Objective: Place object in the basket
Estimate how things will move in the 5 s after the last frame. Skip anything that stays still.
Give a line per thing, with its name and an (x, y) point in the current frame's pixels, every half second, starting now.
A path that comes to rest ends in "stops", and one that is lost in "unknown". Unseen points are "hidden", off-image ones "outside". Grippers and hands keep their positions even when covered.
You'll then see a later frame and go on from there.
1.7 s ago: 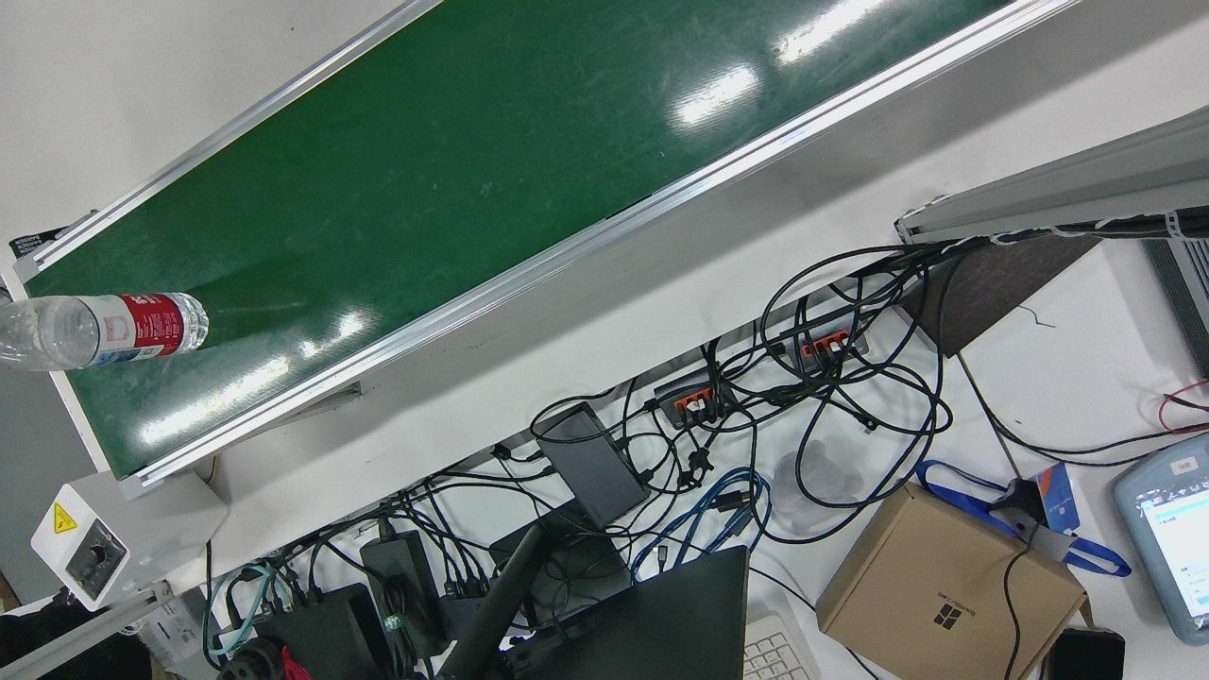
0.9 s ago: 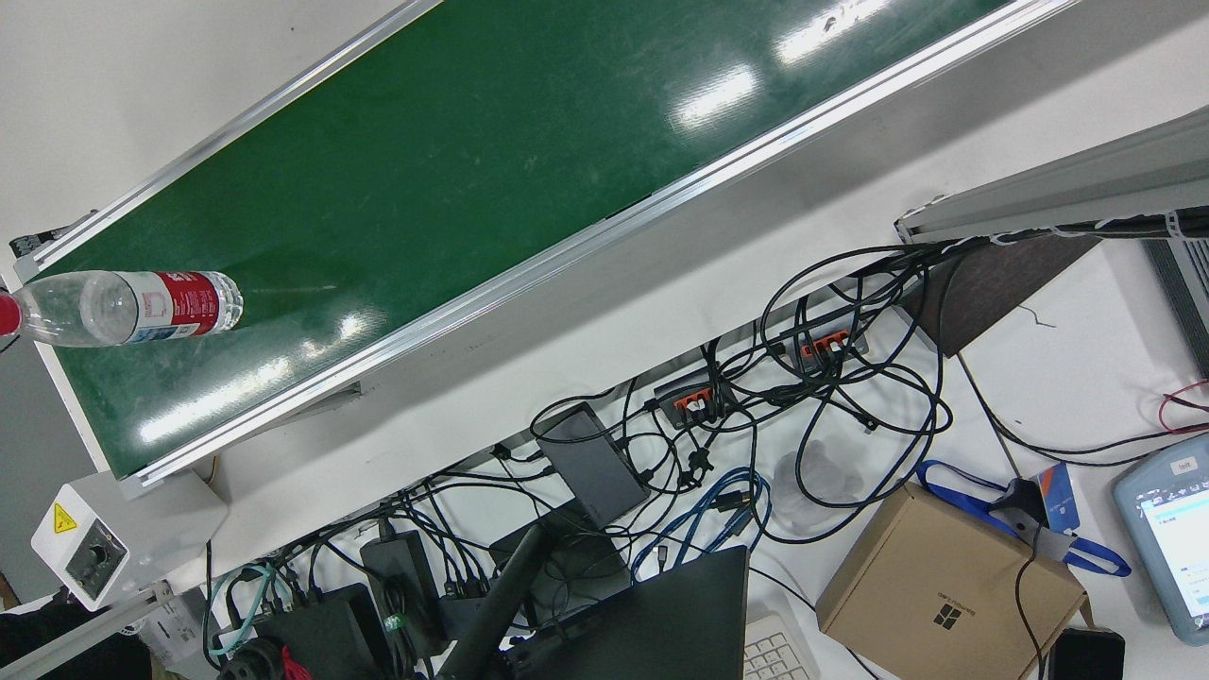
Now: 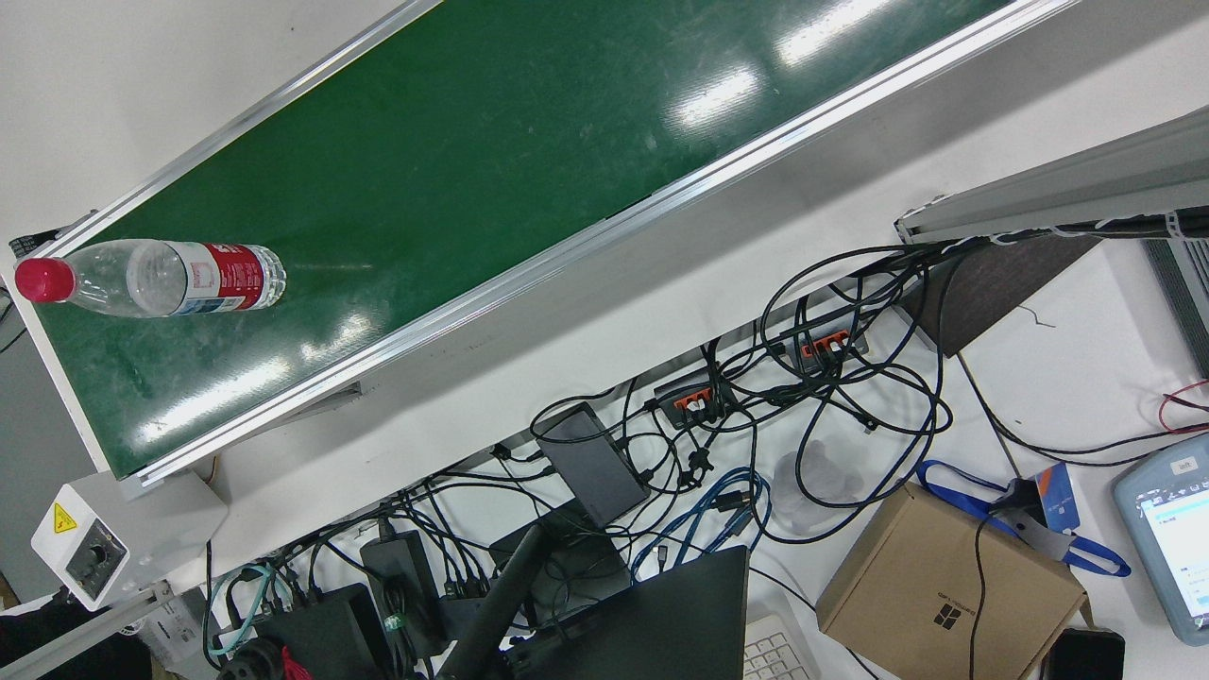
clear water bottle with red cap: (164, 278) (191, 260) (220, 242) (250, 223) (281, 204) (312, 184) (344, 165) (377, 144) (411, 123) (448, 100) (484, 78)

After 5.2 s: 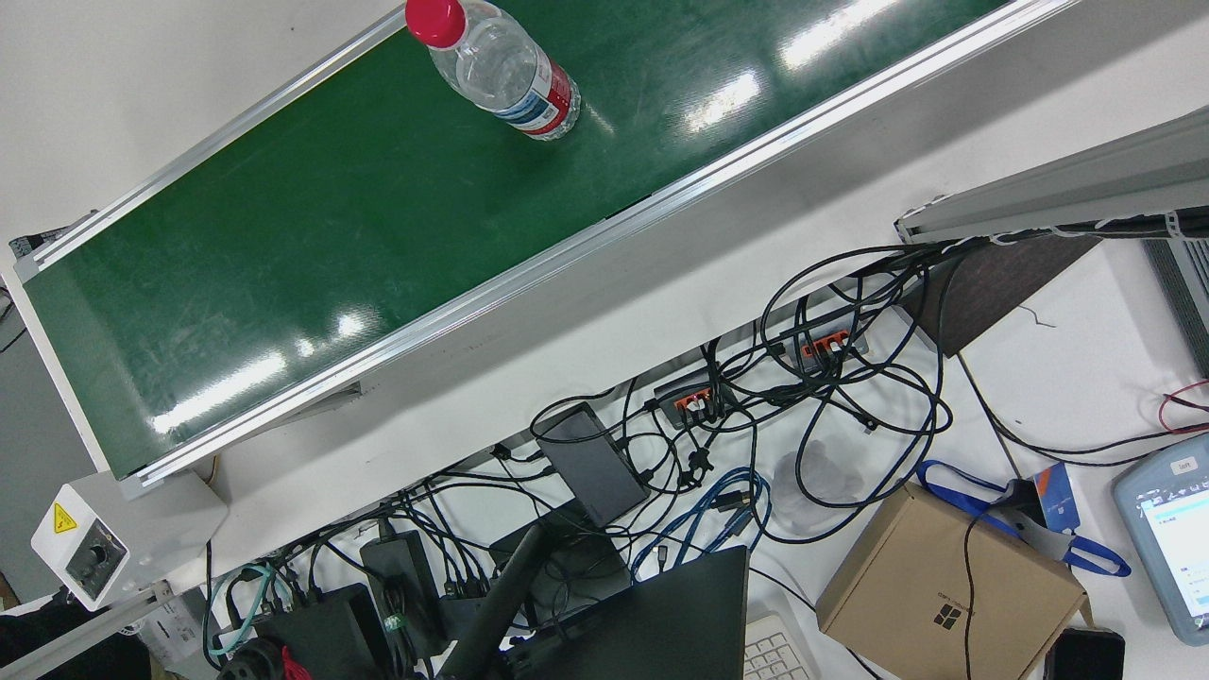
clear water bottle with red cap: (501, 68) (540, 46) (579, 25) (618, 7) (658, 4) (699, 2) (723, 0) hidden hidden hidden hidden

